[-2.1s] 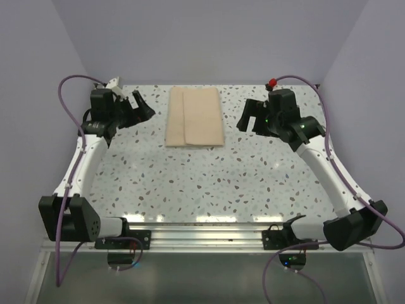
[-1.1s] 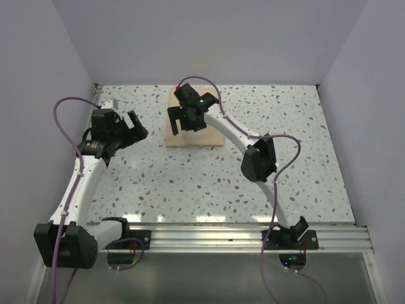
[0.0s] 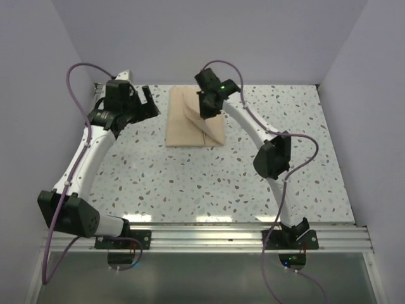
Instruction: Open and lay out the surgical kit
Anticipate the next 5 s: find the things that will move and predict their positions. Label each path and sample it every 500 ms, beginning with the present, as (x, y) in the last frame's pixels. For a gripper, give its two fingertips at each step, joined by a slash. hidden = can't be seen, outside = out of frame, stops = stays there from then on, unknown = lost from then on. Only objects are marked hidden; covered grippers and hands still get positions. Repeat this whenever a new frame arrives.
beige cloth wrap: (194, 117) (210, 116) (216, 120) (215, 121) (209, 120) (197, 119) (196, 119) (196, 119) (196, 121) stops
robot's left gripper: (137, 117)/(158, 111) (192, 117)/(212, 119) (191, 137)/(203, 141) (193, 142)/(198, 143) (153, 118)/(153, 118) (113, 154)/(132, 145) (121, 147)/(137, 137) (127, 138)/(137, 129) (134, 138)/(134, 138) (128, 155)/(141, 147) (126, 155)/(139, 146)
robot's right gripper: (206, 117)/(206, 117) (248, 124)/(268, 126) (267, 114)/(289, 118) (265, 112)/(287, 117) (258, 109)/(280, 114) (244, 101)/(263, 106) (245, 98)/(263, 105) (245, 109)/(262, 115) (247, 101)/(265, 108) (245, 97)/(259, 105) (241, 89)/(253, 98)

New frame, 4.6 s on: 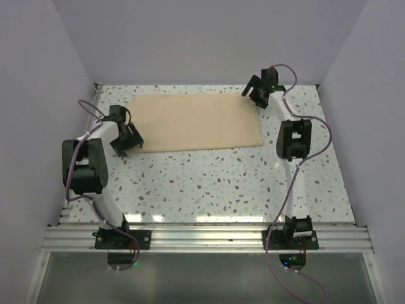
robot's left gripper: (128, 155)/(141, 147) (125, 154)/(138, 146) (125, 155)/(138, 147) (126, 157)/(139, 149) (125, 157)/(138, 150) (125, 157)/(138, 150) (125, 157)/(138, 150) (125, 157)/(138, 150) (122, 157)/(136, 150) (118, 159)/(132, 152) (112, 149)/(130, 139)
robot's right gripper: (243, 95)/(256, 104) (241, 89)/(253, 98) (244, 83)/(256, 91) (240, 82)/(251, 90) (239, 87)/(250, 95) (240, 89)/(251, 97) (242, 92)/(250, 98) (244, 93)/(247, 96) (244, 96)/(248, 98) (247, 97)/(247, 97) (243, 97)/(243, 97)

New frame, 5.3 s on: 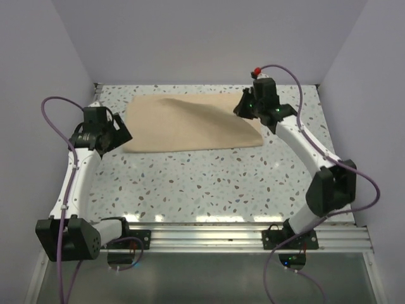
beige cloth wrap: (193, 123) (193, 151) (196, 161) (199, 170) (199, 170) (199, 170) (200, 164) (197, 158) stops
steel instrument tray: hidden (196, 129) (198, 133) (199, 136) (199, 136) (199, 136) (199, 130) (197, 124) stops
steel tweezers: hidden (196, 127) (198, 131) (200, 135) (200, 135) (200, 135) (200, 129) (198, 123) stops
steel tweezers: hidden (189, 128) (192, 132) (194, 136) (194, 136) (194, 135) (194, 130) (192, 124) stops
steel ring-handled scissors: hidden (179, 131) (181, 135) (184, 139) (184, 139) (184, 139) (183, 133) (182, 127) stops
robot's left gripper: (111, 148)/(129, 138) (103, 134)/(120, 121) (108, 148)/(125, 135) (129, 140)/(145, 132) (136, 126)/(149, 119) (140, 126)/(146, 123) (143, 119)/(143, 119) (137, 113)/(148, 106) (162, 106)/(170, 103) (169, 117)/(175, 115) (168, 125)/(173, 124)
robot's right gripper: (236, 110)/(236, 110) (269, 184)/(269, 184) (263, 200)/(285, 205) (250, 144)/(271, 152) (253, 120)/(271, 127) (258, 129)/(270, 133) (259, 121)/(259, 121) (252, 108)/(268, 116) (235, 100)/(249, 107) (219, 118)/(230, 122) (218, 126)/(225, 127)

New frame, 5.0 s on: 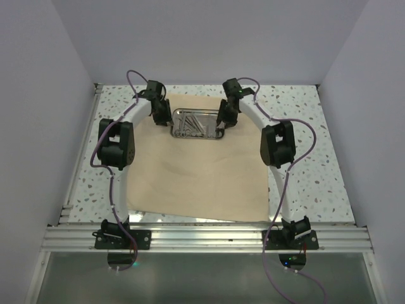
steel instrument tray: (197, 124) (197, 123) (196, 128) (194, 148) (196, 169) (194, 179) stops
steel tweezers: (198, 123) (197, 124) (196, 129) (194, 147) (195, 165) (194, 175) stops
steel tweezers: (192, 124) (191, 124) (190, 129) (188, 147) (189, 168) (189, 177) stops
steel ring-handled scissors: (182, 127) (181, 127) (180, 131) (178, 150) (178, 170) (175, 181) stops
robot's left gripper: (168, 125)/(173, 124) (172, 125)/(172, 125) (171, 129)/(171, 129) (168, 147)/(168, 147) (168, 168)/(168, 168) (157, 177)/(165, 176) (163, 162)/(168, 161) stops
robot's right gripper: (218, 126)/(225, 127) (222, 128)/(223, 128) (223, 134)/(223, 134) (222, 153)/(222, 153) (227, 175)/(227, 175) (224, 186)/(245, 187) (210, 156)/(219, 156) (189, 164)/(197, 162) (190, 168)/(196, 166) (189, 167)/(195, 165) (188, 170)/(193, 168)

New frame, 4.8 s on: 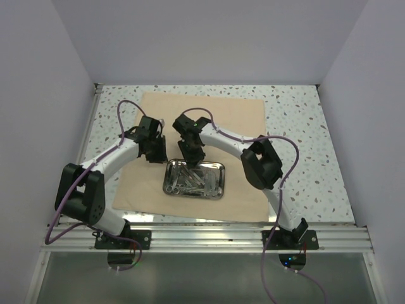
steel tweezers: (194, 175) (194, 177) (192, 178) (198, 162) (207, 142) (213, 129) (215, 130) stops
robot's left gripper: (164, 162)/(167, 162) (164, 162)/(167, 162) (164, 163)/(167, 163) (163, 164)/(166, 164) (154, 142)/(164, 140) (155, 137)/(169, 135) (158, 138)/(170, 137) (173, 162)/(181, 162) (184, 175)/(190, 174) (183, 177)/(189, 177) (188, 172)/(192, 171)
robot's right gripper: (189, 168)/(194, 166) (187, 172)/(192, 170) (186, 174)/(191, 171) (187, 174)/(188, 174) (195, 165)/(195, 164) (216, 119)/(216, 119) (208, 122)/(226, 124) (224, 110)/(245, 113) (234, 141)/(256, 143) stops

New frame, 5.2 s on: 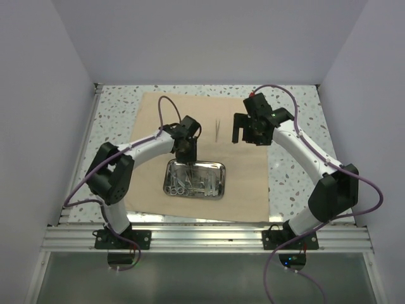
steel tweezers: (189, 176) (188, 177) (187, 177) (189, 176) (191, 175) (190, 175) (190, 167) (200, 141) (210, 128) stops
steel ring-handled scissors: (173, 182) (173, 182) (173, 182) (173, 182) (173, 182) (171, 180) (167, 175) stops
robot's left gripper: (188, 164)/(195, 163) (181, 165)/(187, 164) (179, 171)/(185, 171) (182, 168)/(188, 168) (183, 167)/(189, 167) (187, 167)/(188, 167) (191, 158)/(191, 158) (203, 120)/(203, 120) (210, 113)/(210, 113) (210, 115)/(218, 114) (195, 141)/(201, 141)

